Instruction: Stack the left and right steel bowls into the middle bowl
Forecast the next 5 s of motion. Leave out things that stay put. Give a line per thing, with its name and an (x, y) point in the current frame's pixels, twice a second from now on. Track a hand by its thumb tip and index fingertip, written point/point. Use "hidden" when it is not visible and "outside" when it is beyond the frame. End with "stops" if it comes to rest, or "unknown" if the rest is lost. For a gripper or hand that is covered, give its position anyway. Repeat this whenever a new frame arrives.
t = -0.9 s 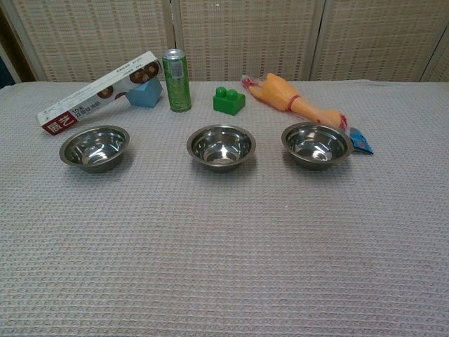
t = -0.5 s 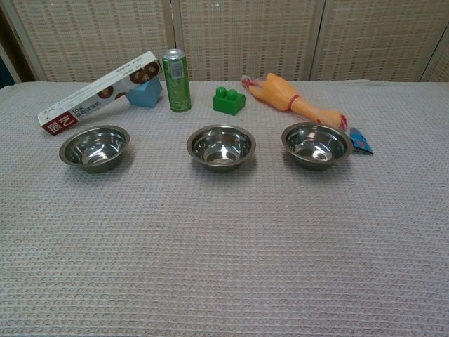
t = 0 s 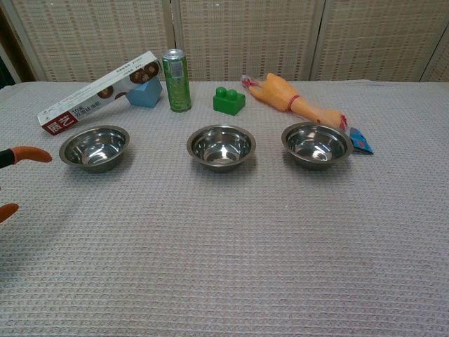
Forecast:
steel bowl: (95, 149) (95, 149) (100, 144) (134, 127) (191, 131) (220, 139) (222, 146) stops
steel bowl: (317, 145) (317, 145) (317, 145) (317, 145) (317, 145) (317, 145) (317, 145) (317, 145) (317, 145) (291, 133) (255, 115)
left robot hand: (18, 206)/(51, 159) (76, 176)/(91, 151) (92, 164)/(98, 153) (114, 141)/(115, 136) (170, 145)/(172, 141) (196, 148)/(208, 121) (185, 149)/(205, 94) outside outside outside outside
right robot hand: outside outside outside outside outside outside outside (416, 183)/(383, 100) (327, 169)/(319, 150) (305, 152)/(304, 146) (268, 131)/(266, 124)

